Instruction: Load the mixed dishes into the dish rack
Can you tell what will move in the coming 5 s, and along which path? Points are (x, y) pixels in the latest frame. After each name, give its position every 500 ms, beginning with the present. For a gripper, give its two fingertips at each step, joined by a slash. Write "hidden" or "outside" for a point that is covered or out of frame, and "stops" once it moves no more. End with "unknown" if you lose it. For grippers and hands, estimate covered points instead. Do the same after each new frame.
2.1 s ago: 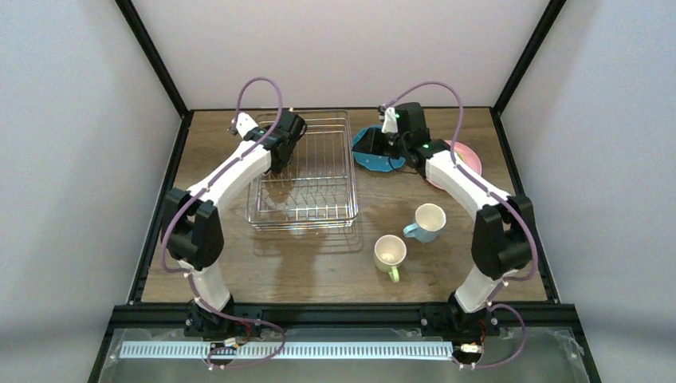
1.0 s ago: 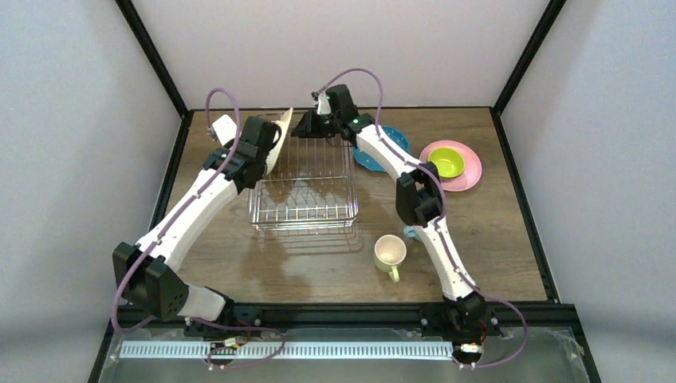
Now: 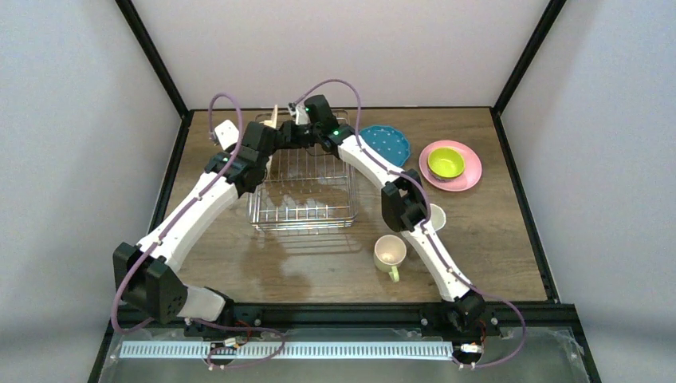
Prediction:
left gripper: (262, 163)/(268, 165) (259, 166)/(265, 167) (258, 167)/(264, 168) (259, 167)/(265, 168) (260, 167)/(267, 168) (261, 167)/(267, 168) (261, 167)/(268, 168) (259, 165)/(272, 167) (259, 162)/(274, 164) (259, 158)/(276, 160) (260, 153)/(278, 155)
right gripper: (269, 138)/(271, 146) (265, 143)/(267, 151) (264, 146)/(266, 154) (265, 148)/(267, 156) (267, 152)/(270, 160) (270, 147)/(272, 155) (292, 140)/(294, 144) (331, 122)/(334, 125) (361, 134)/(365, 138) (382, 148)/(386, 152) (385, 154)/(389, 159)

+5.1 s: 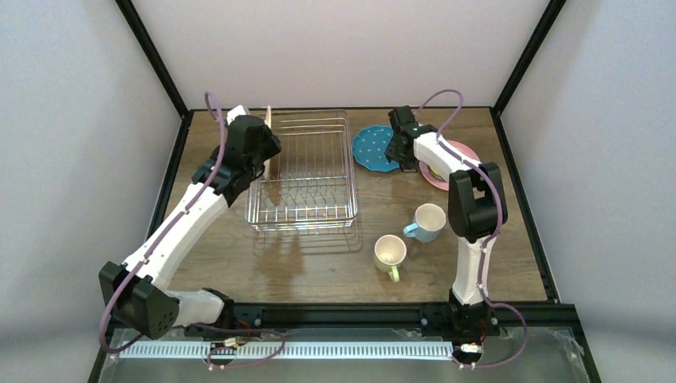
left gripper: (261, 151)/(278, 153) (262, 149)/(279, 151) (263, 149)/(280, 151) (264, 149)/(281, 151) (264, 149)/(281, 151) (266, 149)/(283, 151) (272, 150)/(287, 152) (277, 150)/(292, 153) (283, 151)/(296, 154) (288, 152)/(300, 155) (294, 152)/(305, 156)

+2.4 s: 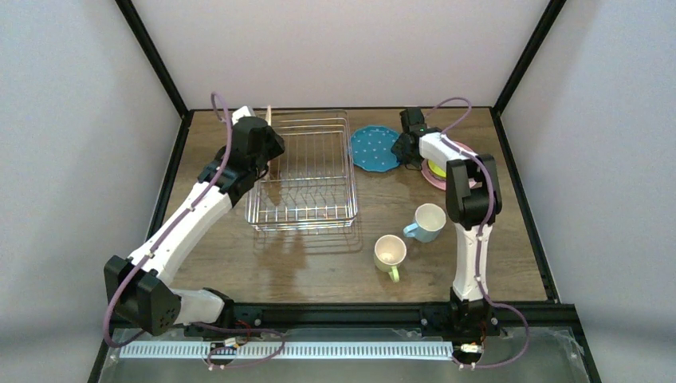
left gripper: (265, 149)/(282, 151) (271, 150)/(286, 152) (276, 150)/(291, 153) (282, 151)/(295, 154) (287, 151)/(299, 155) (293, 152)/(304, 156) (298, 153)/(308, 157) (304, 153)/(312, 158) (309, 154)/(317, 159) (315, 154)/(321, 160) (320, 155)/(326, 161)

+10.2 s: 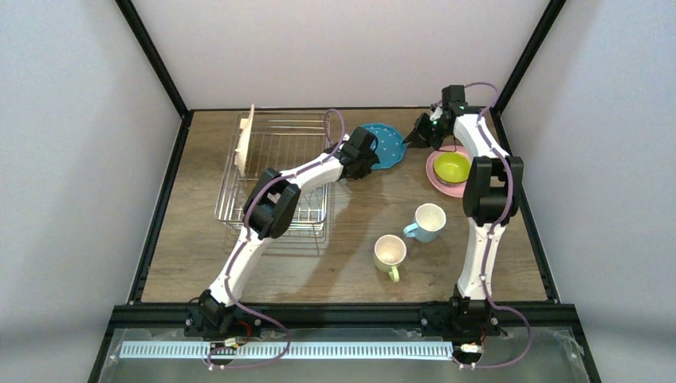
blue polka-dot plate: (378, 146) (380, 146) (398, 153) (396, 154) (389, 154) (386, 154) (385, 153) stops
left gripper: (377, 161)/(371, 170) (375, 160)/(371, 169) (378, 159)/(375, 169) (377, 159)/(374, 170) (372, 159)/(369, 170) (371, 158)/(367, 170) (369, 156)/(366, 169) (368, 151)/(365, 167) stops
right gripper: (404, 142)/(409, 147) (408, 146)/(414, 151) (409, 147)/(418, 152) (413, 144)/(424, 149) (416, 142)/(427, 148) (412, 148)/(423, 155) (409, 149)/(421, 156) (407, 150)/(417, 157) (403, 154)/(413, 162) (398, 156)/(408, 164) (396, 154)/(406, 163)

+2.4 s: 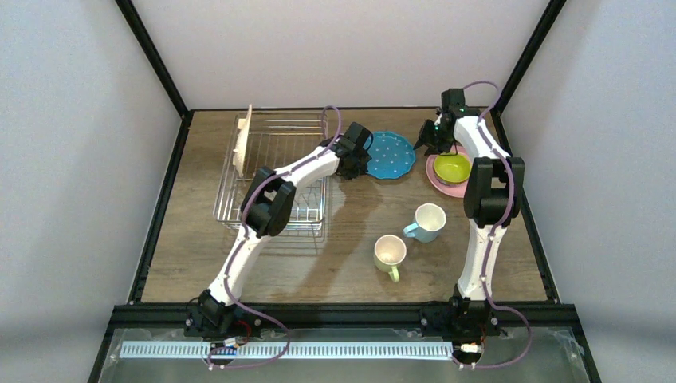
blue polka-dot plate: (387, 154) (386, 153) (384, 150) (384, 150) (384, 150) (384, 148) (384, 146) (385, 145) (384, 146) (383, 144) (385, 139)
left gripper: (371, 159)/(368, 170) (370, 157)/(367, 169) (368, 151)/(365, 167) (368, 151)/(366, 167) (369, 150)/(368, 166) (369, 148)/(369, 166) (369, 147)/(370, 164) (370, 143)/(373, 160) (376, 141)/(377, 154) (381, 145)/(376, 154) (379, 146)/(375, 154)
right gripper: (413, 148)/(424, 154) (410, 149)/(421, 156) (408, 149)/(418, 156) (404, 154)/(413, 161) (399, 156)/(409, 163) (396, 155)/(406, 163) (396, 153)/(406, 161) (397, 151)/(406, 158) (396, 152)/(406, 159) (397, 150)/(406, 157) (398, 146)/(407, 153)

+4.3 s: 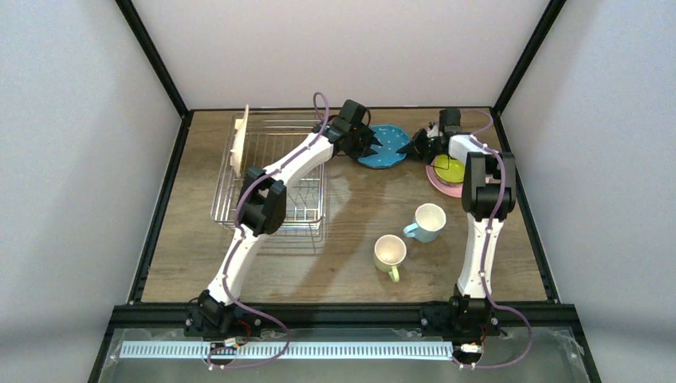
blue polka-dot plate: (382, 146) (384, 141) (386, 135) (386, 133) (385, 131) (384, 129) (384, 127) (384, 125) (356, 113) (326, 99) hidden
left gripper: (381, 145)/(377, 153) (380, 145)/(376, 154) (378, 146)/(374, 154) (378, 142)/(373, 151) (379, 138)/(372, 146) (379, 134)/(372, 142) (379, 132)/(372, 139) (378, 129)/(372, 135) (353, 117)/(347, 123) (327, 107)/(322, 112) (304, 114)/(298, 117)
right gripper: (396, 152)/(406, 159) (398, 148)/(407, 154) (399, 143)/(408, 150) (398, 142)/(407, 150) (397, 142)/(405, 150) (396, 141)/(404, 150) (395, 140)/(403, 151) (394, 139)/(402, 151) (398, 130)/(405, 142) (401, 121)/(407, 133) (400, 118)/(405, 129)

